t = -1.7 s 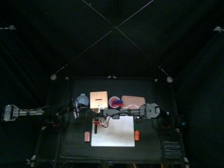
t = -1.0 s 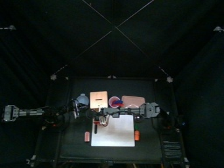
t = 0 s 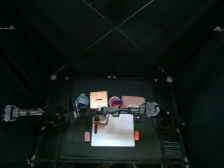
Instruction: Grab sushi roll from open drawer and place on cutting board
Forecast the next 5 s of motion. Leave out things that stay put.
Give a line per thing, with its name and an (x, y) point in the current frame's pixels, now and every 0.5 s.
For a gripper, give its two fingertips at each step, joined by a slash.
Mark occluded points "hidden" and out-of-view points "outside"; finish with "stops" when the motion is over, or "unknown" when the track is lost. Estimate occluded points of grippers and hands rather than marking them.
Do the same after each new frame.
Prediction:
dark green sushi roll: (100, 118) (100, 118) (100, 118) (100, 118) (100, 118) (100, 116) (103, 113) (112, 115) (118, 119) (120, 124) (119, 129)
right gripper: (99, 115)/(99, 121) (99, 115)/(100, 121) (100, 116)/(100, 121) (100, 116)/(100, 120) (100, 116)/(100, 120) (100, 114)/(100, 118) (103, 111)/(103, 115) (112, 114)/(110, 117) (119, 117)/(115, 120) (122, 124)/(118, 125) (121, 128)/(116, 129)

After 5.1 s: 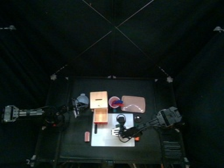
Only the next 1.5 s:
right gripper: (120, 129)/(116, 129) (118, 124)/(115, 127) (116, 120)/(115, 125) (114, 117)/(114, 123)

